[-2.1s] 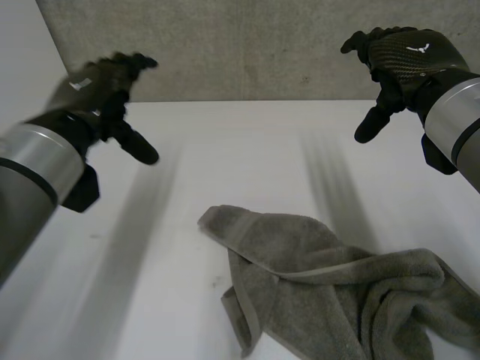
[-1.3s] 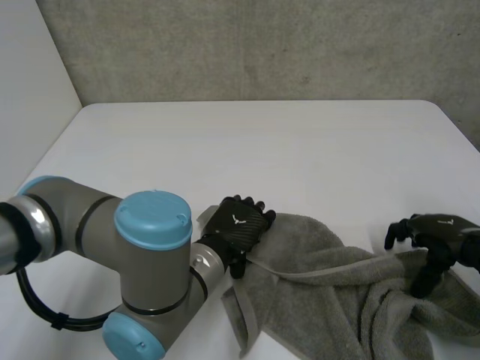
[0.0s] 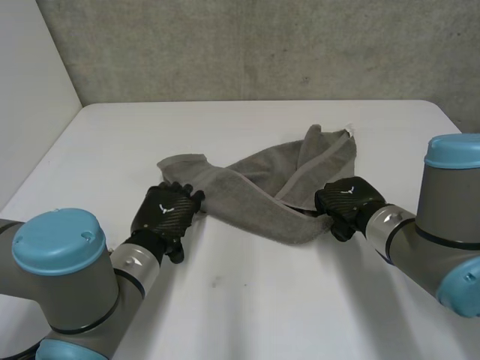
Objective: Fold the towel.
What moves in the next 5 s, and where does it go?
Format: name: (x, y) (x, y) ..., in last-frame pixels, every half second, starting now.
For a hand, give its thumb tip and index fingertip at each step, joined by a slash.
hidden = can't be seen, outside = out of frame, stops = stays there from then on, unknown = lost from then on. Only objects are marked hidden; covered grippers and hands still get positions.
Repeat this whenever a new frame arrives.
gray towel: (266, 184) (270, 190) (276, 203) (282, 154) (288, 88) (250, 168) (241, 196) (241, 197) (241, 197) (243, 206) (246, 217)
left hand: (178, 259)/(200, 196) (226, 191)/(254, 139) (227, 222)/(258, 194) (206, 149)/(228, 131) (179, 49)/(189, 39) (178, 177)/(189, 159) (156, 227)/(175, 177) (157, 220)/(174, 181) (158, 219)/(171, 197) (150, 210)/(161, 192) (141, 198)/(151, 182)
right hand: (333, 222)/(319, 209) (337, 184)/(320, 163) (354, 184)/(337, 165) (377, 129)/(364, 109) (402, 60)/(394, 40) (345, 179)/(333, 162) (344, 230)/(331, 215) (348, 239)/(336, 226) (348, 241)/(336, 228) (346, 230)/(334, 218) (343, 216)/(330, 207)

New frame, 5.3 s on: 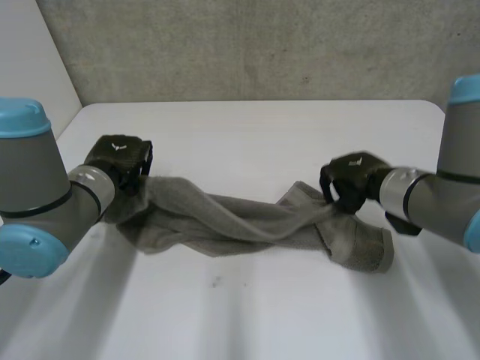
gray towel: (247, 223) (241, 231) (222, 121) (232, 151) (243, 190) (241, 183) (244, 188) (251, 212) (242, 204) (231, 197) (236, 207)
left hand: (135, 191)/(145, 175) (111, 213)/(122, 197) (74, 56)/(82, 46) (99, 144)/(107, 132) (116, 234)/(126, 218) (97, 219)/(106, 202) (77, 208)/(87, 190) (78, 207)/(89, 188) (82, 180)/(94, 162) (79, 171)/(91, 153) (81, 215)/(93, 197)
right hand: (341, 208)/(329, 200) (337, 236)/(323, 220) (393, 50)/(383, 44) (378, 133)/(368, 126) (368, 219)/(357, 209) (396, 189)/(383, 179) (426, 168)/(414, 162) (391, 227)/(370, 190) (311, 267)/(291, 219) (324, 251)/(313, 222) (396, 236)/(385, 224)

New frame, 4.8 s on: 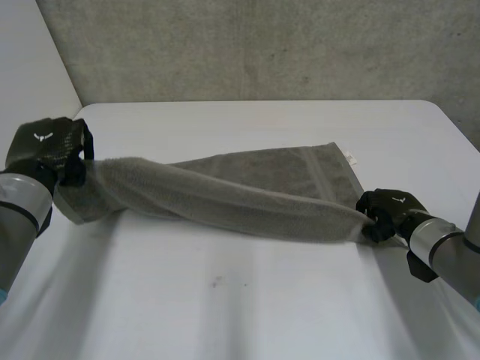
gray towel: (225, 195) (253, 225) (258, 224) (254, 209) (250, 205) (250, 207) (250, 207) (295, 214) (299, 221) (264, 225) (263, 223)
left hand: (77, 177)/(89, 159) (87, 272)/(98, 254) (98, 242)/(108, 226) (117, 203)/(126, 188) (119, 184)/(125, 137) (114, 199)/(116, 127) (113, 212)/(115, 137) (113, 214)/(114, 140) (113, 215)/(114, 141) (116, 215)/(118, 140) (131, 213)/(135, 136)
right hand: (368, 232)/(360, 212) (438, 243)/(424, 241) (413, 211)/(396, 197) (386, 183)/(371, 165) (387, 160)/(370, 117) (401, 200)/(383, 156) (404, 231)/(389, 204) outside outside (233, 241)/(214, 219) (332, 236)/(310, 188)

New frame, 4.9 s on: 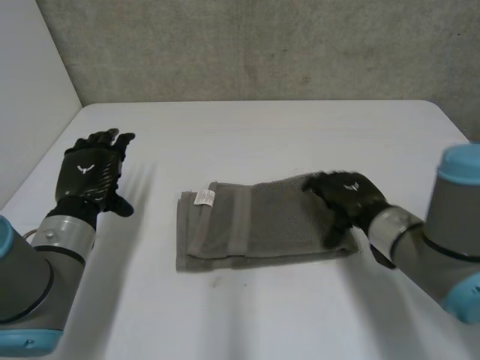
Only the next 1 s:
gray towel: (264, 223) (259, 220) (233, 229)
left hand: (129, 212)/(133, 136) (140, 214)/(145, 137) (166, 207)/(170, 130)
right hand: (329, 243)/(305, 188) (343, 208)/(331, 187) (261, 215)/(237, 167)

